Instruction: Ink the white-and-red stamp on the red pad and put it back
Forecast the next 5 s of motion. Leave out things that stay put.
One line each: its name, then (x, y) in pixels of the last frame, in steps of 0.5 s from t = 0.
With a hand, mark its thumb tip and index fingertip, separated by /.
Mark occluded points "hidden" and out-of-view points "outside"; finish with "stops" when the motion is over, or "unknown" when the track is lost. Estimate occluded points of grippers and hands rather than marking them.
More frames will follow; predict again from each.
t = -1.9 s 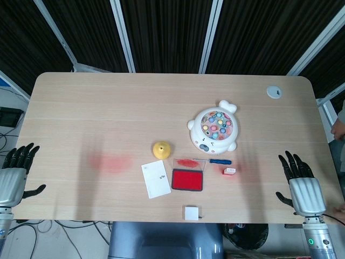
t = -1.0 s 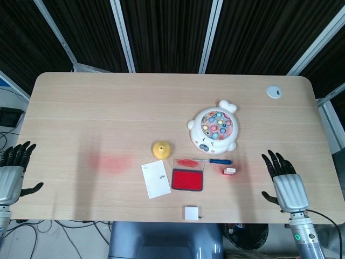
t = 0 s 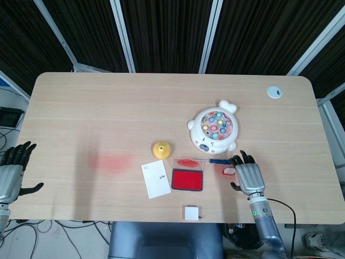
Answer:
white-and-red stamp: (229, 172) (229, 172) (229, 172) (229, 172) (229, 172) (229, 172) (228, 172) (226, 171) (221, 172) (207, 179) (191, 181)
right robot hand: (231, 183)/(229, 159) (227, 178)/(226, 164) (227, 177)/(226, 165) (228, 176)/(227, 166) (230, 176)/(228, 166) (230, 175)/(229, 167) (229, 175)/(228, 168) (226, 174)/(226, 166) (221, 175)/(220, 167) (208, 182)/(206, 175) (191, 183)/(190, 176)

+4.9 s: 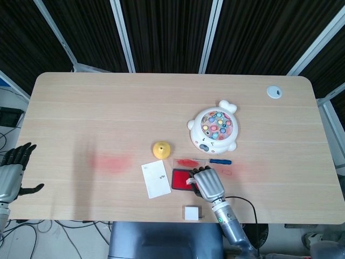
white-and-red stamp: (192, 181) (187, 179) (187, 179) (186, 179) (185, 179) (185, 180) (186, 179) (198, 175) (219, 172) (229, 172) (225, 172)
right robot hand: (192, 183)/(191, 176) (187, 181)/(185, 175) (187, 181)/(186, 175) (186, 181)/(185, 175) (185, 181)/(184, 175) (185, 183)/(184, 176) (186, 182)/(185, 175) (198, 177)/(197, 171) (219, 175)/(218, 168) (229, 175)/(228, 168) (226, 175)/(225, 168)

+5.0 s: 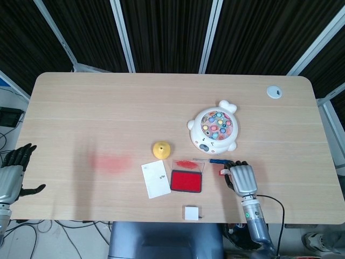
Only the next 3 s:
right robot hand: (226, 175)/(225, 168) (226, 175)/(225, 168) (226, 176)/(226, 169) (227, 177)/(227, 170) (228, 178)/(228, 171) (228, 178)/(227, 169) (230, 180)/(227, 159)

